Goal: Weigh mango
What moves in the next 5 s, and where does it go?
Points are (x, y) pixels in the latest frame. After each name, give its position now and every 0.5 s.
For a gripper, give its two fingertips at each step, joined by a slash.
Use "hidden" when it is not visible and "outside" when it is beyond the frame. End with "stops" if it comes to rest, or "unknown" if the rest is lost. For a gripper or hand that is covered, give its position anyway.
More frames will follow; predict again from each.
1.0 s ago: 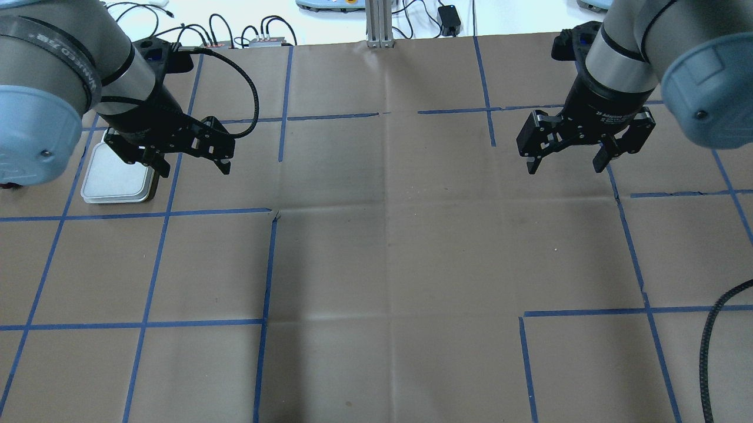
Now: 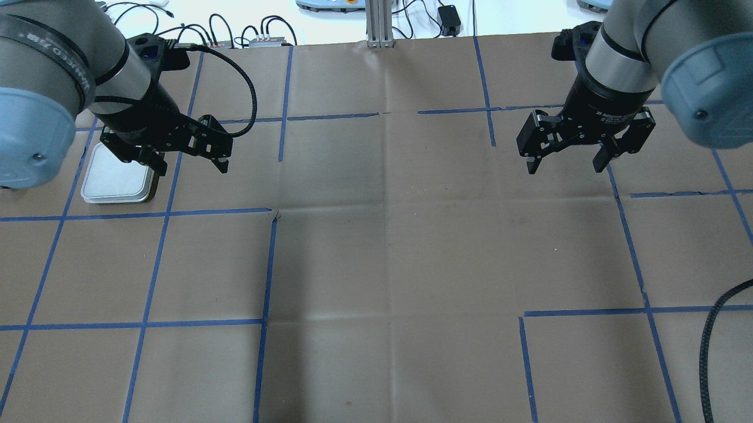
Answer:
red and yellow mango: hidden hidden (15, 163) (15, 163) (15, 163) (15, 163) (15, 163) (15, 163) (15, 163) (15, 158) (51, 153)
robot's left gripper: (168, 170)/(223, 167) (164, 170)/(220, 168) (163, 170)/(219, 167) (138, 157)/(192, 158) (55, 160)/(102, 161) (4, 137)/(43, 144) outside/(17, 148) outside/(18, 158) outside/(27, 165) (1, 163)/(24, 161) (48, 159)/(71, 158)

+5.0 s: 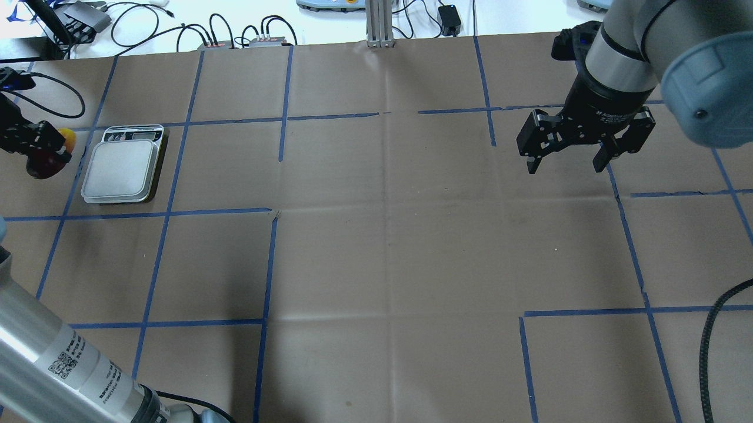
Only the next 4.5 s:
red and yellow mango: (51, 153) (103, 156) stops
robot's left gripper: (48, 159)/(71, 158) (96, 163)/(120, 162) (101, 164)/(124, 163) (93, 156)/(124, 156) (80, 149)/(117, 149) (76, 119)/(123, 115) (171, 117)/(225, 114) (203, 134)/(258, 133) (188, 147)/(245, 145) (177, 159)/(234, 155)

